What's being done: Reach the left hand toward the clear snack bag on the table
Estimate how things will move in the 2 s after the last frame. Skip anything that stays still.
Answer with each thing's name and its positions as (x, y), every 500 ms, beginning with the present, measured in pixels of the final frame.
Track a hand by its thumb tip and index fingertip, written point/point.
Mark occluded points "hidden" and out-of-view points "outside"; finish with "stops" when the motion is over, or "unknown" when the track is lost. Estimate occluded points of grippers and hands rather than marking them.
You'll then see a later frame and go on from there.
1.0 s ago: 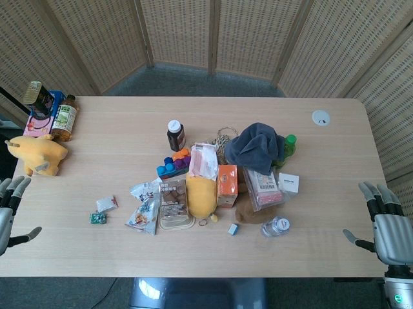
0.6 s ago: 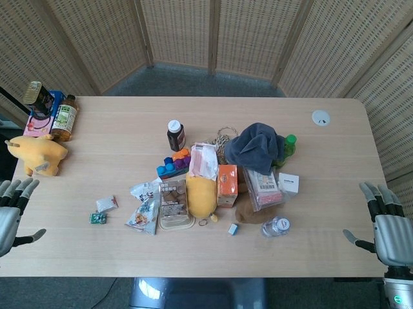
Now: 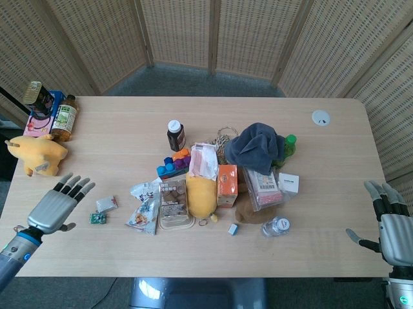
clear blue-white snack bag: (145, 207) (145, 207) (145, 207) (148, 214) (136, 202)
left robot hand: (75, 225)/(94, 183) (117, 206)/(137, 178) (140, 208)/(157, 173) (145, 203)/(159, 191) (130, 194)/(143, 178)

